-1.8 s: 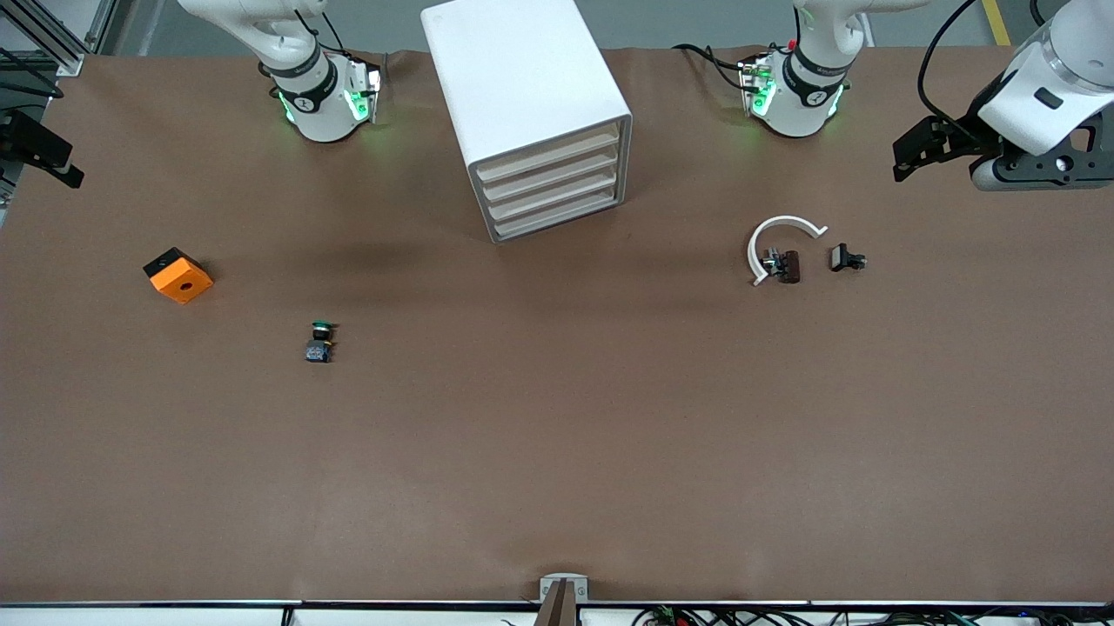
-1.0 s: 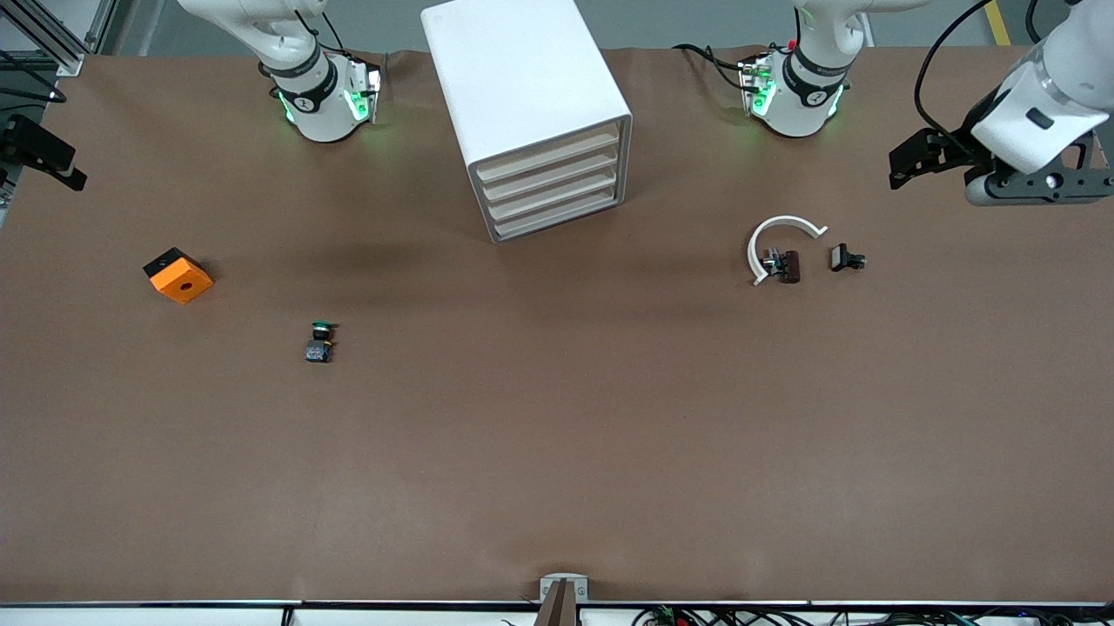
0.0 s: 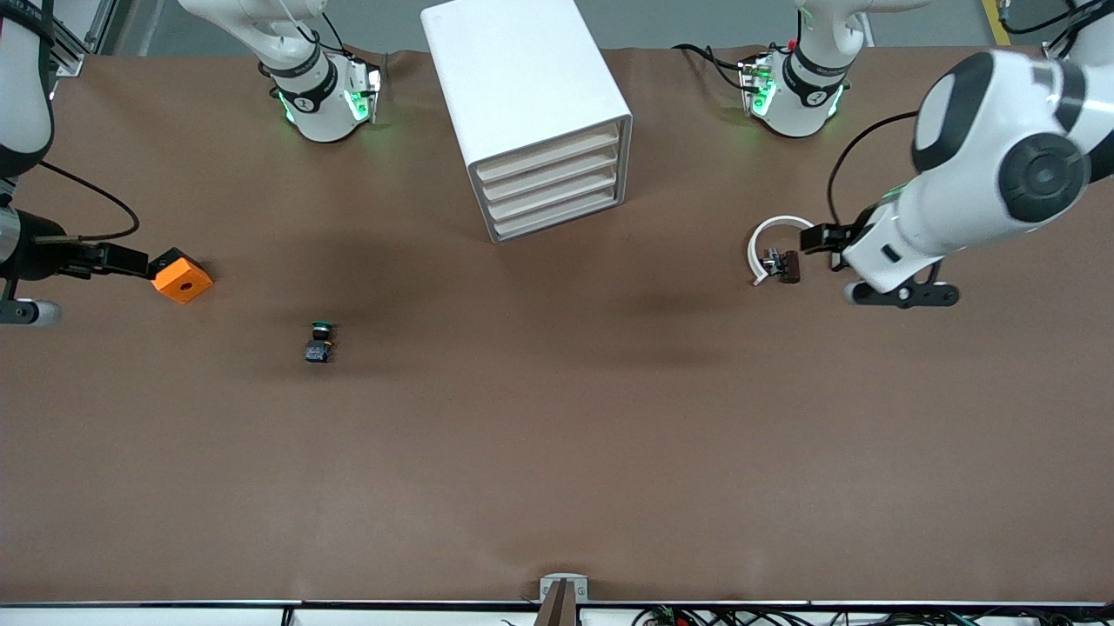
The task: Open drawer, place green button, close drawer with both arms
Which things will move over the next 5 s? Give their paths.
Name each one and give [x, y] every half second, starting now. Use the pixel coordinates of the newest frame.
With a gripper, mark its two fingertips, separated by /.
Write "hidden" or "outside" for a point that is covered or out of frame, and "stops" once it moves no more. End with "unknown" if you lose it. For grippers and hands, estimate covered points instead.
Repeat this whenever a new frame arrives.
robot's left gripper: [811, 247]/[871, 248] [740, 277]/[795, 270] [675, 287]/[723, 265] [625, 293]/[658, 257] [608, 271]/[628, 229] [604, 233]/[616, 193] [599, 225]/[604, 187] [596, 221]/[598, 185] [591, 210]/[594, 176] [589, 198]/[591, 174] [587, 192]/[589, 171]
robot's right gripper: [90, 272]/[151, 272] [153, 302]/[204, 305] [236, 329]/[284, 333] [274, 351]/[318, 356] [283, 351]/[326, 356] [297, 348]/[339, 353] [297, 348]/[339, 352] [297, 348]/[339, 352] [298, 347]/[340, 352] [300, 348]/[339, 352] [306, 349]/[335, 352]

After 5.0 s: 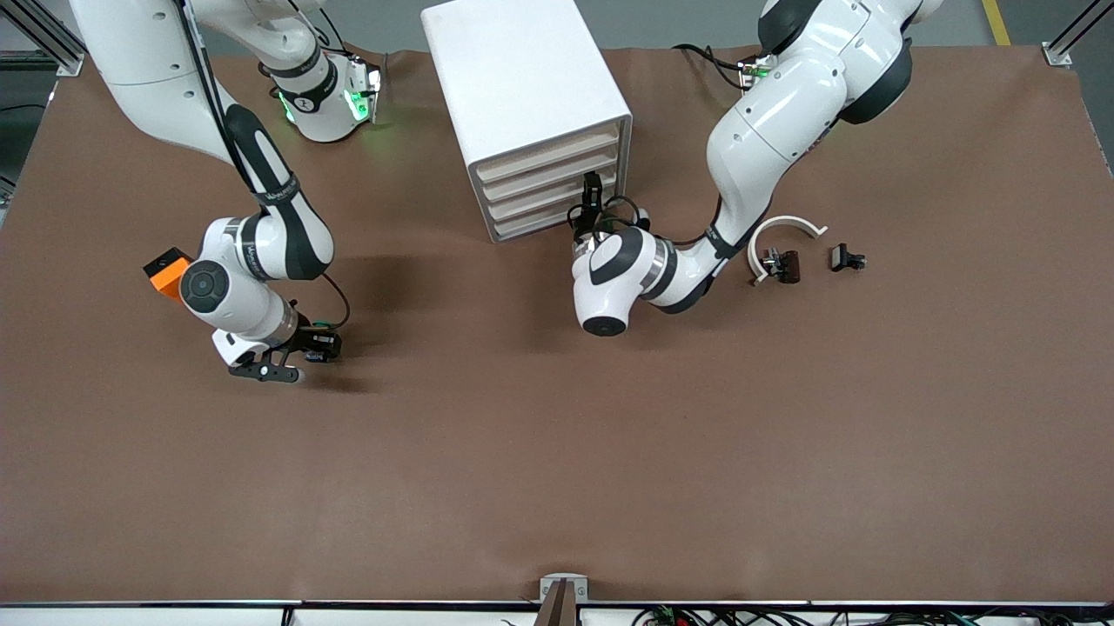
green push button: [320, 341] [320, 341] [320, 341] [322, 340] [350, 335] [378, 329] [418, 317] [466, 292] [502, 264] [540, 236] [552, 231]
white drawer: [543, 179] [543, 179] [543, 179] [543, 180] [547, 187] [550, 195] [554, 205] [558, 215] [561, 222] stops
robot's left gripper: [586, 191]/[588, 170] [585, 184]/[586, 171] [586, 178]/[586, 173] [587, 178]/[587, 175] [592, 193]/[592, 190] [594, 208]/[594, 206] [598, 220]/[598, 217] [602, 231]/[602, 229] [604, 240]/[604, 237] [604, 246]/[604, 243] [603, 263]/[601, 240]
robot's right gripper: [307, 349]/[334, 352] [312, 350]/[330, 352] [312, 350]/[330, 352] [312, 350]/[330, 352] [311, 351]/[330, 353] [342, 346]/[360, 352] [414, 322]/[432, 331] [458, 298]/[474, 310] [489, 267]/[504, 280] [527, 237]/[542, 252] [541, 227]/[556, 241]

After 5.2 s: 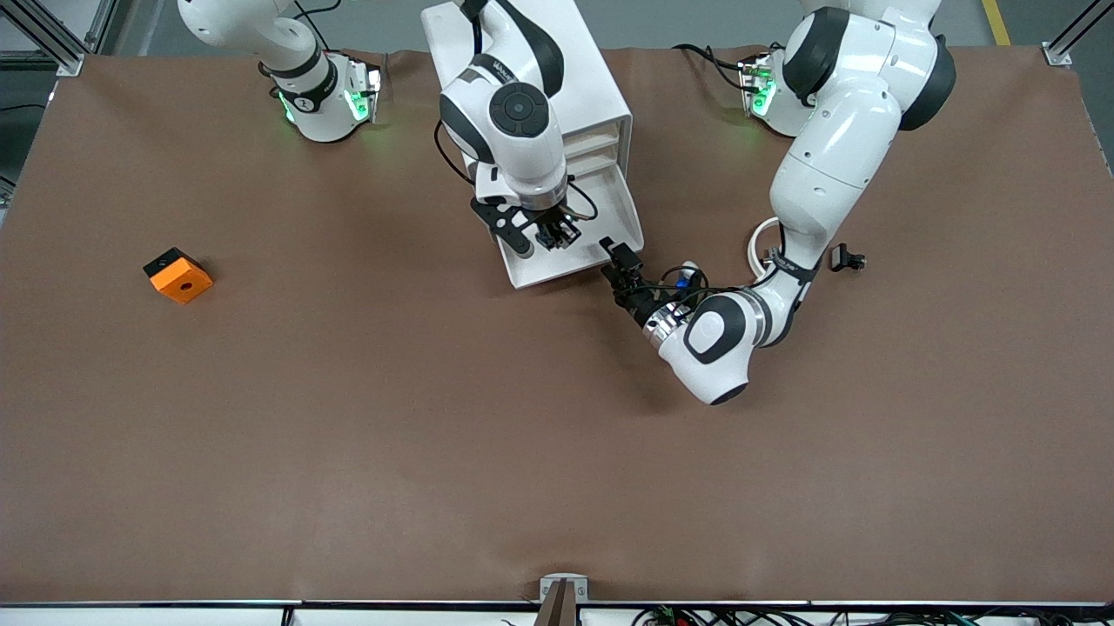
robot's left gripper: [604, 265]/[602, 240] [611, 271]/[609, 242] [609, 279]/[614, 243] [616, 289]/[637, 249] [630, 306]/[670, 278] [635, 339]/[681, 320] [608, 350]/[657, 339] [590, 336]/[638, 328] [573, 318]/[619, 310] [570, 312]/[615, 298] [565, 298]/[608, 283]
robot's right gripper: [546, 228]/[560, 242] [555, 232]/[570, 245] [554, 237]/[569, 249] [547, 228]/[582, 255] [523, 246]/[563, 273] [431, 272]/[478, 298] [257, 283]/[316, 295] [87, 277]/[155, 273] [24, 264]/[95, 258] outside/[72, 252] outside/[59, 230]

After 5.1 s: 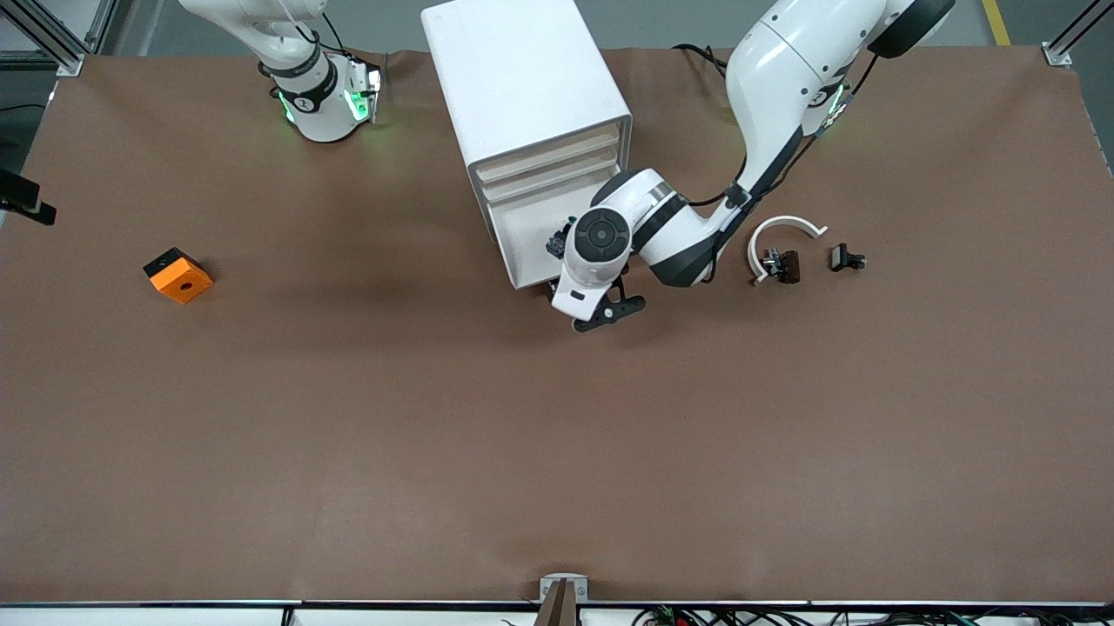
white drawer: [564, 230] [558, 216] [553, 204] [549, 193] [545, 182] stops
robot's left gripper: [563, 293]/[605, 277] [554, 275]/[596, 259] [544, 257]/[584, 239] [534, 242]/[575, 224] [528, 231]/[568, 213] [525, 226]/[565, 208] [525, 219]/[564, 200] [530, 257]/[569, 233] [573, 300]/[613, 273] [603, 301]/[647, 276] [659, 299]/[711, 278]
robot's right gripper: outside/[52, 219] outside/[58, 192] [26, 183]/[103, 185] [30, 176]/[105, 179] stops

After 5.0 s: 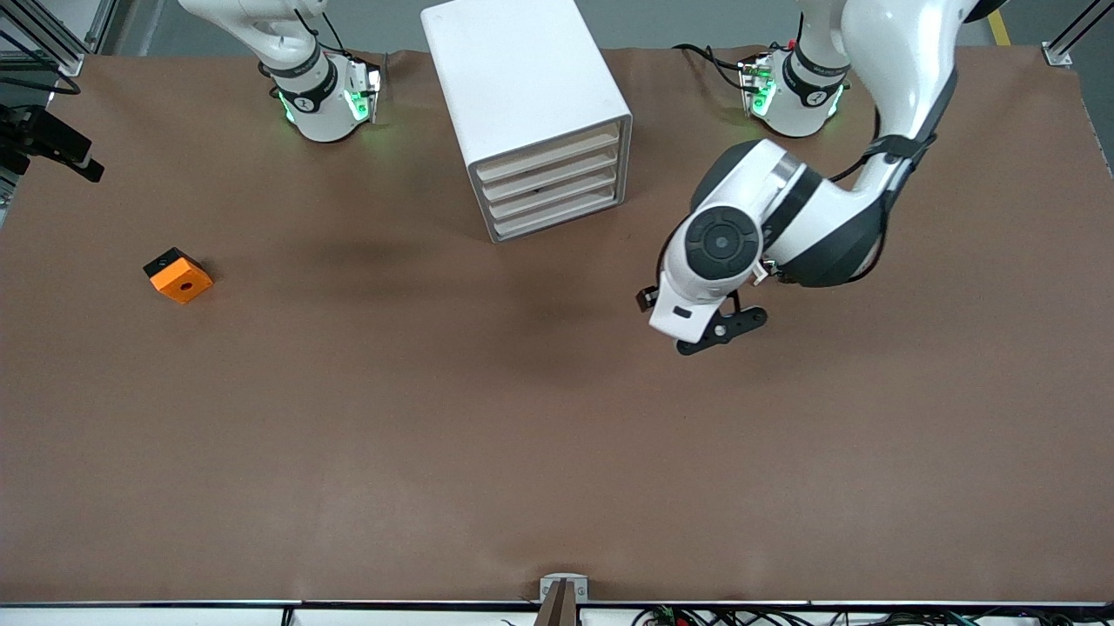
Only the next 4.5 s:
robot's left gripper: [656, 300]/[706, 278] [708, 277]/[767, 265] [798, 247]/[863, 246] [865, 216]/[932, 217] [907, 192]/[975, 192] [930, 182]/[1004, 182] stops

